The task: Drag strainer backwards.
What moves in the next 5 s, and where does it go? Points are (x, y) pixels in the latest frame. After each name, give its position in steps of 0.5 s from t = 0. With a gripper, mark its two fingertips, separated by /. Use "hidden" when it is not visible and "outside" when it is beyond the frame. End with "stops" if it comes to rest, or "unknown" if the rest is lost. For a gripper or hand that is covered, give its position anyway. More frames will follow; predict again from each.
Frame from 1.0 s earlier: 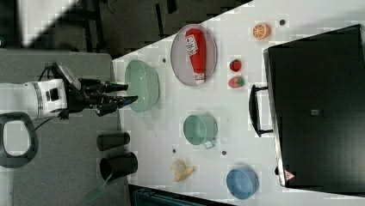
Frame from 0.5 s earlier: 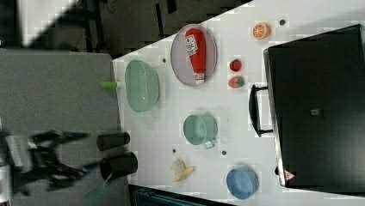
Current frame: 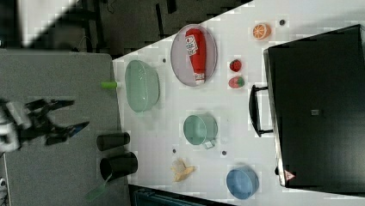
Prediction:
green oval strainer: (142, 86) (142, 86) (142, 86) (142, 88) (141, 92) (141, 96) (142, 101) (145, 113) (149, 124) (150, 135) (151, 146)
black robot gripper: (75, 102)/(90, 122) (122, 109)/(127, 128) (123, 97)/(124, 117) (123, 86)/(125, 106) (132, 89)/(135, 109) (142, 91)/(145, 112) (146, 102)/(147, 121) (150, 115)/(149, 134) (153, 128)/(152, 147) (155, 139)/(153, 158) (156, 149)/(155, 168)

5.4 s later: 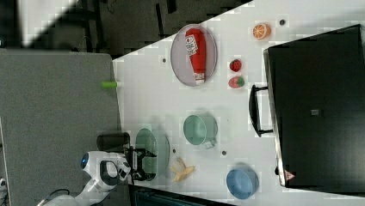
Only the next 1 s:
black robot gripper: (156, 156)/(156, 175) (127, 130)/(130, 150) (106, 110)/(111, 131)

